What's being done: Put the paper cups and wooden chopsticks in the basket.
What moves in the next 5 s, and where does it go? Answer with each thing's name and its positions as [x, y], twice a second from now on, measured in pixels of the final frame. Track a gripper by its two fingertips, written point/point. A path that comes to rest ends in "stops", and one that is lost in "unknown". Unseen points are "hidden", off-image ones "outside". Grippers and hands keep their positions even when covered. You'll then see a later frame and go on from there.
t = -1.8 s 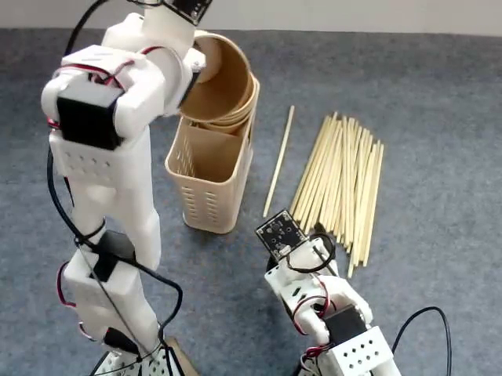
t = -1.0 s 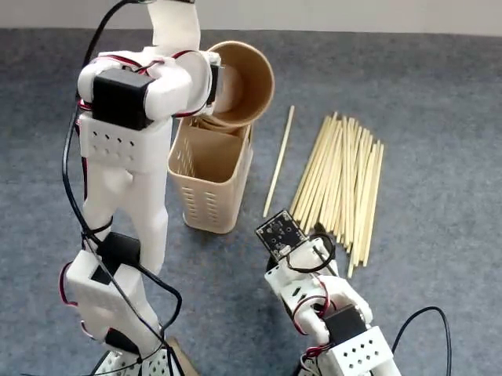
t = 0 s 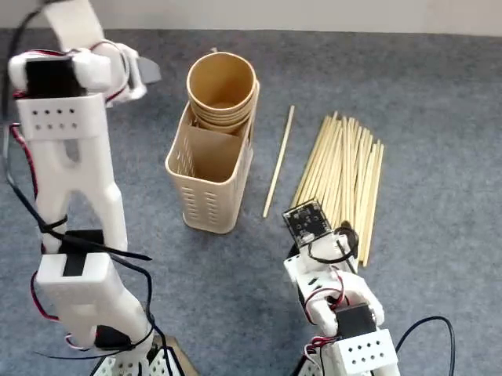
wooden chopstick: [329, 175] [329, 175] [329, 175] [329, 175] [329, 175] [329, 175] [331, 174] [332, 155] [338, 122] [345, 86] [311, 78]
wooden chopstick: [320, 172] [320, 172] [320, 172] [320, 172] [320, 172] [320, 172] [323, 173] [321, 152] [328, 140] [337, 131] [315, 155]
left gripper: [102, 90]/[159, 77] [135, 97]/[188, 86] [148, 93]/[203, 81] [105, 107]/[162, 89] [104, 177]/[143, 168] [112, 189]/[146, 177] stops
right gripper: [293, 251]/[345, 226] [293, 251]/[345, 226] [293, 251]/[345, 226] [307, 231]/[363, 211] [322, 190]/[379, 179] [313, 175]/[356, 169] [321, 176]/[345, 172] [323, 155]/[337, 154] [331, 123]/[342, 122] [340, 89]/[350, 88] [306, 77]/[315, 75]

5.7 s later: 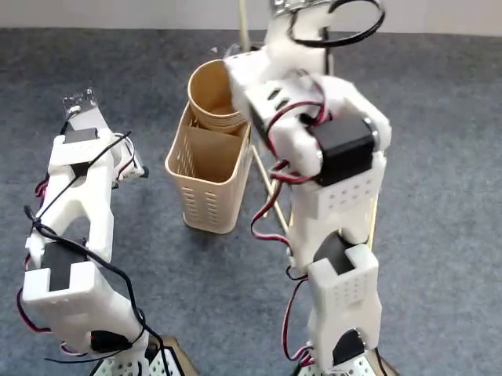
wooden chopstick: [249, 78] [207, 82] [264, 117] [223, 83] [203, 96] [198, 143] stops
right gripper: [242, 67]/[252, 64] [203, 88]/[214, 84] [265, 146]/[278, 140] [216, 86]/[229, 82] [206, 95]/[226, 88] [263, 123]/[314, 112] [325, 178]/[365, 171] [327, 191]/[359, 186] [328, 190]/[354, 186] [329, 185]/[352, 182] [329, 185]/[353, 182]

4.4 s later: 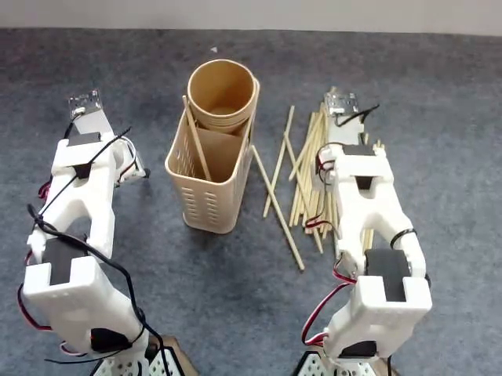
wooden chopstick: [278, 208] [278, 208] [278, 208] [278, 208] [278, 208] [278, 208] [278, 208] [278, 208] [278, 208] [270, 210] [262, 213]
wooden chopstick: [345, 180] [345, 180] [345, 180] [345, 180] [345, 180] [345, 176] [345, 169] [345, 162] [346, 136] [339, 102] [331, 72]
wooden chopstick: [351, 183] [351, 183] [351, 183] [351, 183] [351, 183] [350, 179] [350, 173] [349, 166] [350, 141] [342, 107] [333, 76]
right gripper: [329, 185]/[351, 182] [329, 185]/[353, 182] [331, 186]/[360, 182] [334, 187]/[365, 183] [339, 187]/[359, 184] [341, 180]/[354, 178] [341, 170]/[353, 168] [342, 160]/[352, 159] [343, 135]/[352, 133] [335, 104]/[345, 102] [326, 67]/[335, 64]

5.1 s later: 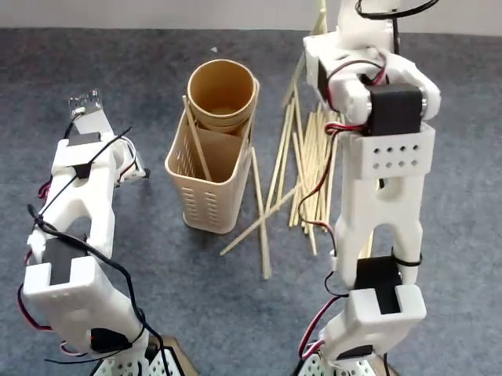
wooden chopstick: [329, 67] [314, 59] [309, 39] [284, 42] [217, 47] [255, 86] [237, 88] [203, 86] [193, 114] [199, 138] [201, 143]
wooden chopstick: [331, 70] [315, 63] [311, 43] [285, 45] [219, 49] [256, 89] [238, 90] [204, 89] [190, 121] [183, 159] [182, 166]
right gripper: [324, 59]/[333, 56] [307, 47]/[317, 45] [300, 22]/[312, 19] [271, 14]/[285, 11] [199, 20]/[213, 16] [259, 122]/[273, 117] [235, 105]/[249, 100] [188, 56]/[203, 51] [191, 89]/[229, 75] [301, 136]/[352, 124] [345, 191]/[385, 187]

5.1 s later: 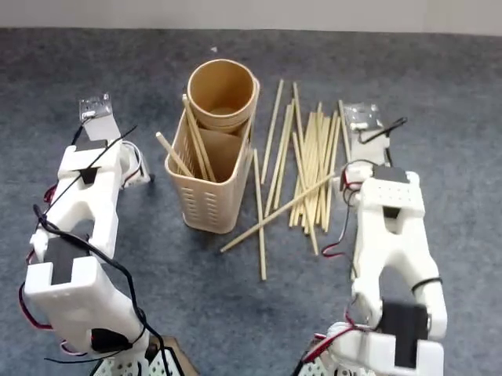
wooden chopstick: [367, 200] [366, 201] [355, 159] [335, 101] [314, 151] [304, 185] [308, 187] [318, 127] [287, 60] [222, 59] [211, 86]
wooden chopstick: hidden hidden hidden [363, 180] [369, 190] [369, 190] [369, 190] hidden hidden [369, 190] [369, 190]
right gripper: [350, 202]/[387, 201] [353, 213]/[380, 213] [349, 165]/[361, 164] [328, 106]/[339, 103] [310, 156]/[322, 152] [305, 207]/[333, 199] [306, 199]/[325, 194] [310, 128]/[324, 124] [273, 39]/[289, 36] [205, 9]/[219, 7] [197, 49]/[209, 45]

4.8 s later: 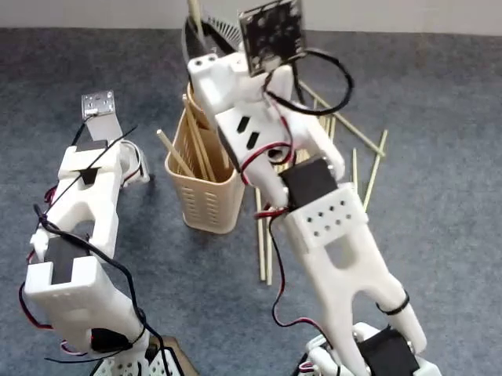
wooden chopstick: [183, 164] [183, 164] [184, 161] [184, 161] [184, 161] [184, 161] [184, 161] [184, 161] [184, 161] [187, 154] [192, 149]
wooden chopstick: [208, 70] [216, 110] [228, 149] [206, 143] stops
wooden chopstick: [369, 190] [369, 190] [369, 190] hidden hidden [367, 192] [360, 94] [300, 27] [239, 60] [207, 129] [202, 144]
right gripper: [191, 20]/[203, 18] [206, 91]/[218, 86] [234, 106]/[282, 92] [328, 137]/[372, 129] [348, 177]/[381, 177] [356, 192]/[375, 193] [355, 110]/[365, 110] [292, 22]/[307, 20] [232, 61]/[245, 57] [219, 86]/[259, 77] [281, 124]/[330, 114]

